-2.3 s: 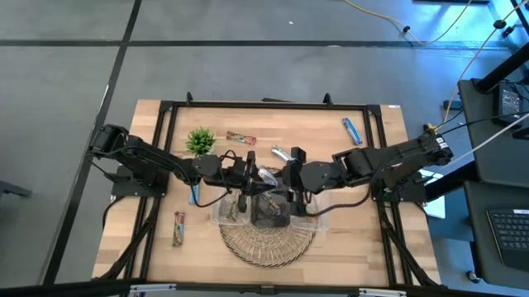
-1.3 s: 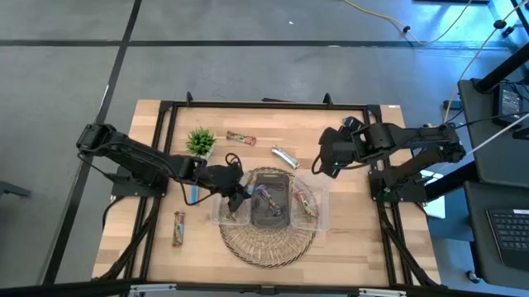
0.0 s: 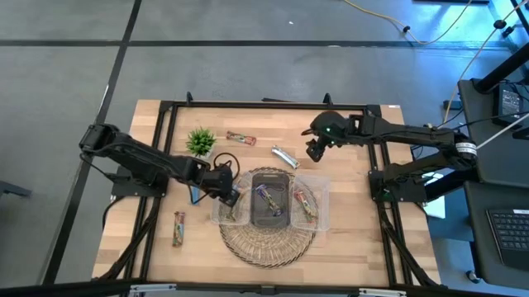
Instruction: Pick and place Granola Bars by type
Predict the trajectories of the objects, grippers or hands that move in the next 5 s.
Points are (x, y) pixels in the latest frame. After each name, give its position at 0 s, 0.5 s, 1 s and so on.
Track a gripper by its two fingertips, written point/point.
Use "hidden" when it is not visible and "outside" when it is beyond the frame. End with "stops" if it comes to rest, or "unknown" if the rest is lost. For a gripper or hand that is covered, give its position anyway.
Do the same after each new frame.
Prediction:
blue and purple granola bar: hidden (352, 131) (352, 131) (352, 131) (352, 131) (352, 131) (352, 131) (352, 132) (354, 132) (352, 132) (333, 128)
robot's left gripper: (229, 196)/(232, 197) (229, 196)/(233, 197) (232, 195)/(236, 196) (233, 194)/(238, 196) (245, 188)/(251, 191) (247, 179)/(252, 182) stops
robot's right gripper: (307, 144)/(314, 135) (329, 130)/(338, 123) (339, 120)/(349, 116) (338, 118)/(350, 113) (335, 120)/(346, 114) (342, 121)/(353, 115) (341, 125)/(351, 118) (342, 130)/(351, 123) (344, 128)/(349, 124) (347, 126)/(350, 124) (332, 122)/(335, 120)

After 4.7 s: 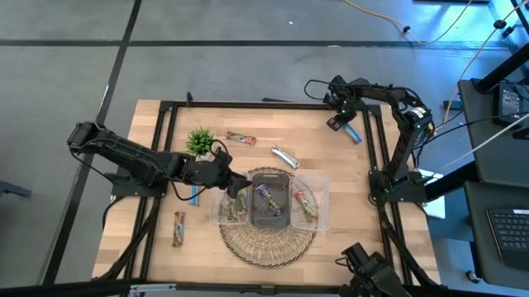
blue and purple granola bar: (350, 131) (322, 126) (293, 121) (277, 133) (265, 150) (260, 161) (263, 163) (264, 164) (264, 171) (263, 174) hidden
robot's left gripper: (247, 178)/(252, 183) (247, 176)/(252, 181) (253, 165)/(259, 172) (271, 162)/(273, 174) (272, 161)/(273, 173) (272, 161)/(273, 173) (272, 163)/(272, 170) (272, 166)/(272, 170) (271, 171)/(271, 175) (264, 176)/(265, 179) (277, 192)/(278, 193)
robot's right gripper: (342, 126)/(345, 124) (324, 118)/(327, 116) (285, 111)/(286, 108) (280, 132)/(278, 126) (260, 152)/(259, 146) (257, 163)/(257, 157) (259, 164)/(258, 157) (261, 165)/(261, 159) (276, 175)/(276, 159) (305, 165)/(310, 149) (315, 158)/(318, 141)

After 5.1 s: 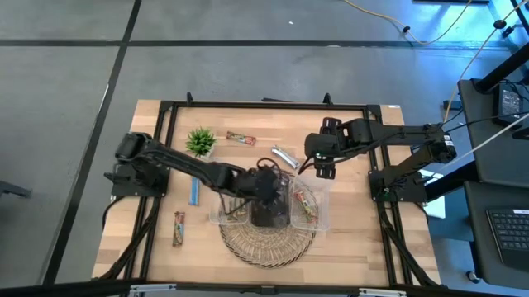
robot's left gripper: (278, 194)/(279, 195) (276, 204)/(278, 205) (277, 204)/(279, 205) (275, 203)/(279, 205) (248, 193)/(254, 197) (197, 202)/(205, 204) (180, 213)/(187, 214) (175, 220)/(181, 221) (176, 218)/(183, 219) stops
robot's right gripper: (317, 158)/(320, 141) (321, 159)/(323, 141) (320, 159)/(322, 141) (318, 159)/(320, 141) (318, 159)/(320, 141) (311, 159)/(312, 140) (303, 157)/(304, 139) (298, 157)/(301, 139) stops

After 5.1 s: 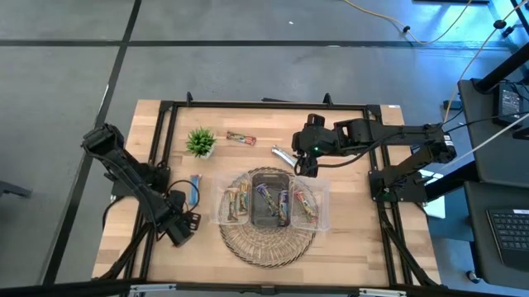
red and blue granola bar: (179, 229) (179, 229) (179, 229) (191, 226) (214, 184) (234, 169) (238, 166) (240, 164) (241, 165) (275, 179) (310, 194)
robot's left gripper: (172, 217)/(186, 220) (176, 220)/(186, 222) (182, 219)/(186, 220) (199, 216)/(202, 218) (215, 172)/(217, 175) (236, 161)/(237, 166) (243, 159)/(243, 164) (243, 158)/(243, 163) (242, 155)/(243, 164) stops
robot's right gripper: (294, 156)/(297, 137) (294, 156)/(297, 137) (294, 155)/(297, 137) (286, 161)/(288, 142) (270, 174)/(270, 155) (244, 181)/(244, 162) (237, 180)/(237, 165) (238, 176)/(237, 170) (239, 176)/(239, 171) (267, 182)/(268, 178) (304, 196)/(307, 192)

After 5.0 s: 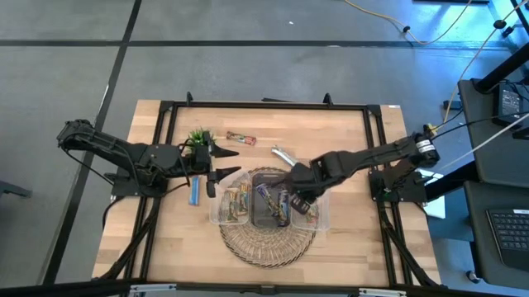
red and blue granola bar: (310, 194) (315, 203) stops
red granola bar: (241, 139) (241, 139) (241, 139) (241, 139) (241, 139) (241, 139) (241, 139) (241, 139) (241, 139) (241, 137) (254, 129)
robot's left gripper: (239, 153)/(241, 166) (239, 153)/(241, 166) (239, 155)/(241, 167) (238, 156)/(240, 168) (237, 143)/(240, 154) (242, 129)/(245, 139) (243, 120)/(245, 129) (242, 132)/(241, 140) (239, 139)/(238, 144) (238, 137)/(239, 140) (254, 130)/(254, 133)
robot's right gripper: (304, 196)/(307, 192) (307, 205)/(311, 202) (309, 206)/(313, 203) (308, 207)/(314, 203) (313, 197)/(320, 192) (314, 164)/(321, 160) (315, 147)/(322, 142) (316, 143)/(323, 138) (316, 143)/(323, 138) (309, 137)/(315, 131) (285, 151)/(288, 141)

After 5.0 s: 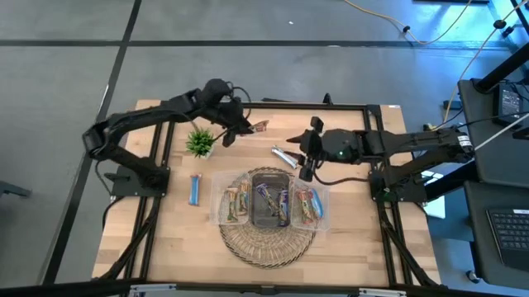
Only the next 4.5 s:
red granola bar: (254, 129) (267, 152) (268, 158) (268, 158) (269, 157) (272, 156) (279, 153) (303, 167) (310, 181) (311, 182)
robot's left gripper: (254, 130)/(254, 133) (267, 150)/(265, 155) (269, 157)/(269, 162) (269, 155)/(269, 160) (269, 156)/(269, 161) (269, 155)/(269, 161) (265, 143)/(267, 155) (254, 146)/(257, 156) (232, 154)/(237, 161) (203, 166)/(211, 171)
robot's right gripper: (285, 151)/(288, 141) (276, 163)/(277, 152) (274, 169)/(275, 151) (265, 171)/(266, 149) (264, 164)/(265, 155) (264, 163)/(265, 156) (273, 156)/(274, 150) (298, 175)/(301, 172) (307, 190)/(311, 188) (306, 192)/(310, 190)

